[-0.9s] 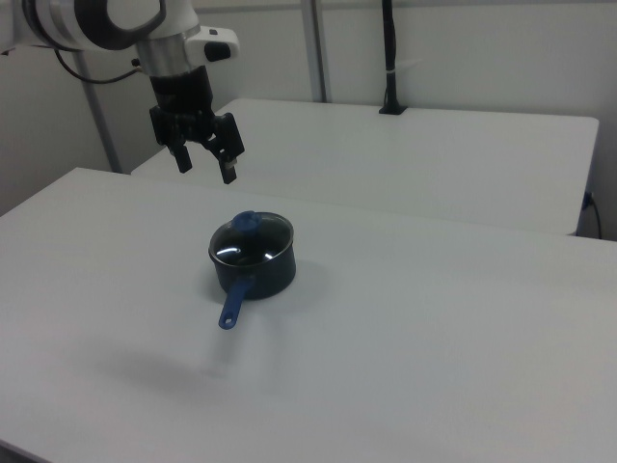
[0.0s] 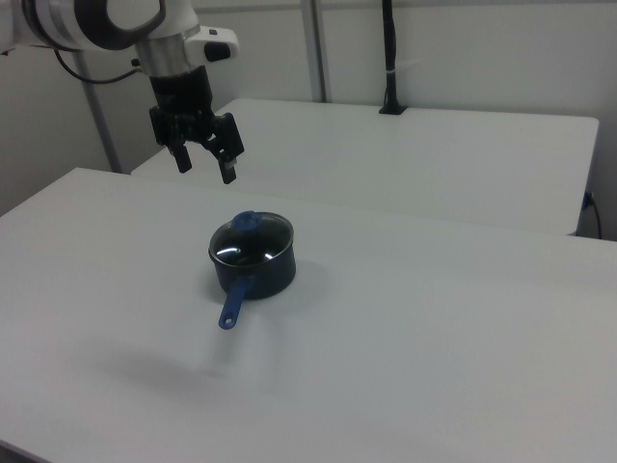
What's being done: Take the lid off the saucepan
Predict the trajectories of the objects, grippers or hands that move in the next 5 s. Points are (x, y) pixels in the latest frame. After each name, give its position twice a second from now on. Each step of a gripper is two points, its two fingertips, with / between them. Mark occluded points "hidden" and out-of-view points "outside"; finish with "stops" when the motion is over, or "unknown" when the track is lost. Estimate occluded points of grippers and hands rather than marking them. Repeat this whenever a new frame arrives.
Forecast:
glass lid with blue knob: (252, 239) (252, 239) (252, 239) (251, 238) (250, 234) (249, 231) (238, 225) (215, 217) (187, 244) (156, 289) (157, 315)
gripper: (230, 181)/(190, 171) (242, 196)/(203, 186) (253, 214)/(227, 197) (251, 231)/(233, 211) (257, 234)/(241, 213) (251, 235)/(241, 222) (254, 226)/(244, 214) (234, 209)/(218, 202) (180, 237)/(157, 233) (152, 289)/(129, 287) (177, 311)/(153, 311)

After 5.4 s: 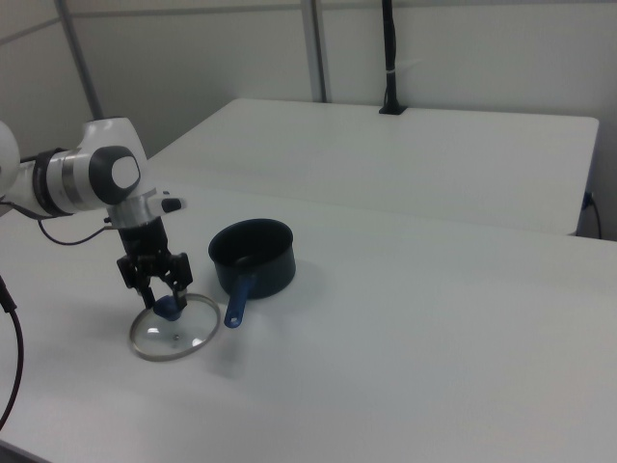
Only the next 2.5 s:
gripper: (182, 308)/(155, 308) (190, 274)/(157, 272) (208, 212)/(177, 203) (231, 188)/(197, 176) (247, 177)/(205, 169) (234, 180)/(193, 172)

